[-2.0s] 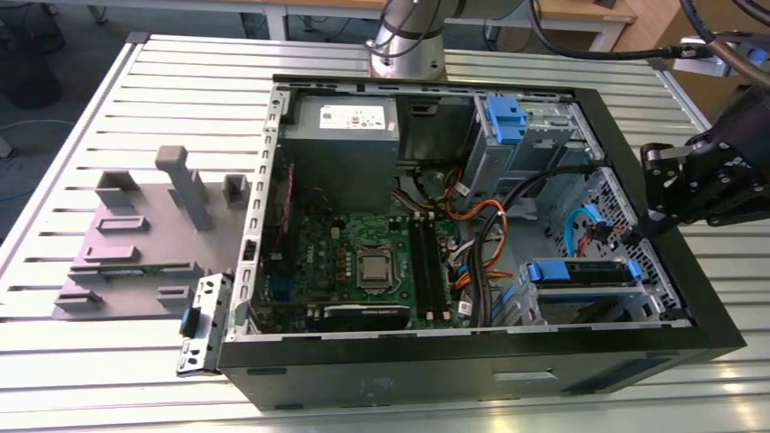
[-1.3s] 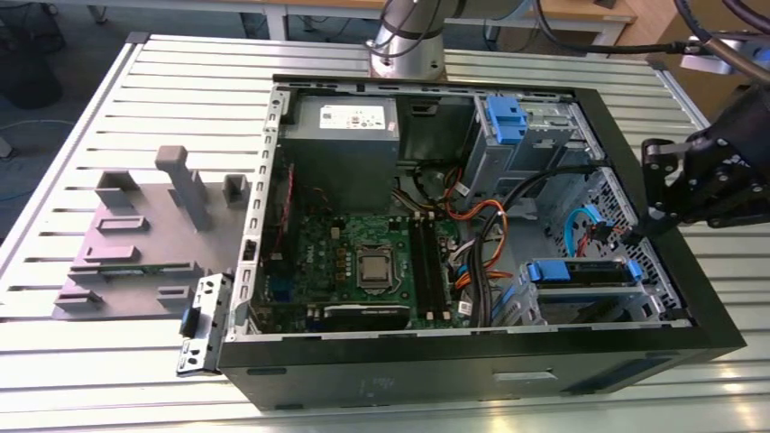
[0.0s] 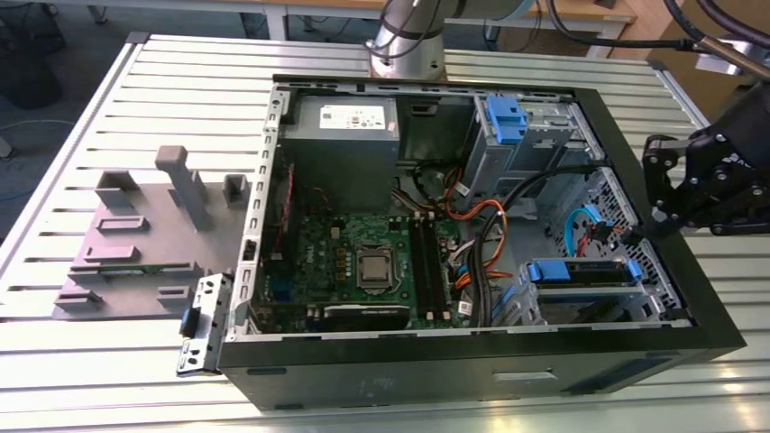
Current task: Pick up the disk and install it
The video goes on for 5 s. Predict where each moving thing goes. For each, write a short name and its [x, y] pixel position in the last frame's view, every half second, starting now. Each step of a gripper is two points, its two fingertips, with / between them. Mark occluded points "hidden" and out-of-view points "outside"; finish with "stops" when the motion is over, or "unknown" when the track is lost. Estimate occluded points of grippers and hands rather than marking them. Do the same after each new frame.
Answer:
gripper: [664, 231]/[665, 231] [666, 234]/[667, 234] [667, 236]/[668, 236] [668, 236]/[669, 237] [669, 237]/[669, 238] [670, 238]/[670, 239] [670, 239]/[671, 240] stops

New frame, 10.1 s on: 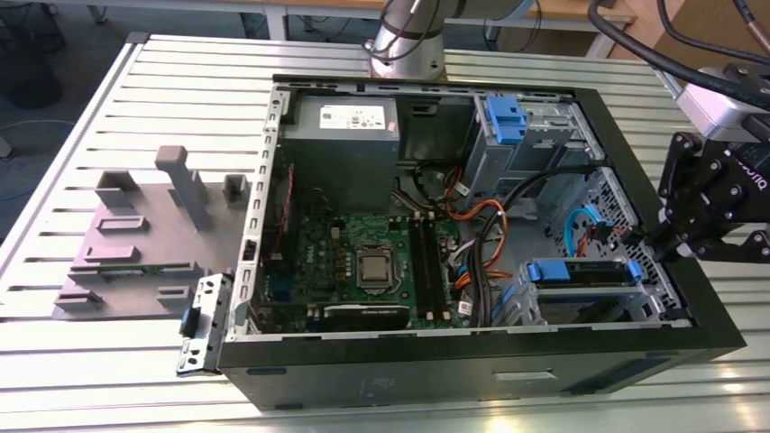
gripper: [669, 243]/[675, 253] [664, 234]/[681, 261] [664, 234]/[681, 261] [660, 229]/[676, 257] [654, 225]/[671, 252] [648, 225]/[664, 252] [644, 225]/[659, 251] [642, 226]/[658, 252] [642, 227]/[657, 253] [644, 230]/[655, 250] [647, 237]/[651, 242]

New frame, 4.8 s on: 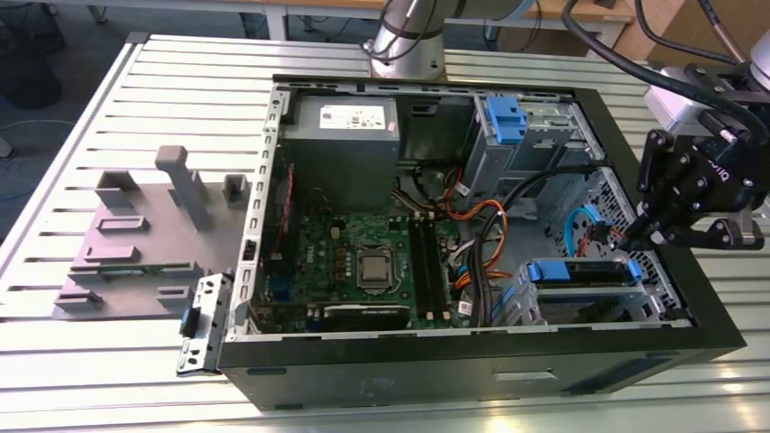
black power cable connector: [622, 244] [622, 244] [619, 245] [614, 245] [610, 245] [609, 248] [612, 252] [614, 256] [614, 259] stops
gripper: [646, 235]/[652, 245] [647, 237]/[651, 242] [647, 237]/[650, 242] [637, 237]/[640, 243] [632, 238]/[635, 243] [633, 241]/[636, 246] [635, 244]/[638, 250] [636, 248]/[639, 254] stops

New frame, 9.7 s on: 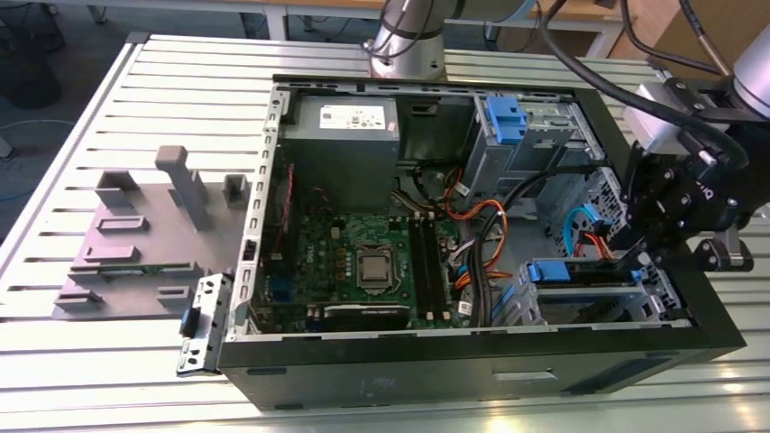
gripper: [631, 246]/[640, 264] [634, 248]/[640, 259] [637, 255]/[638, 256] [636, 260]/[636, 260] [632, 263]/[633, 264] stops

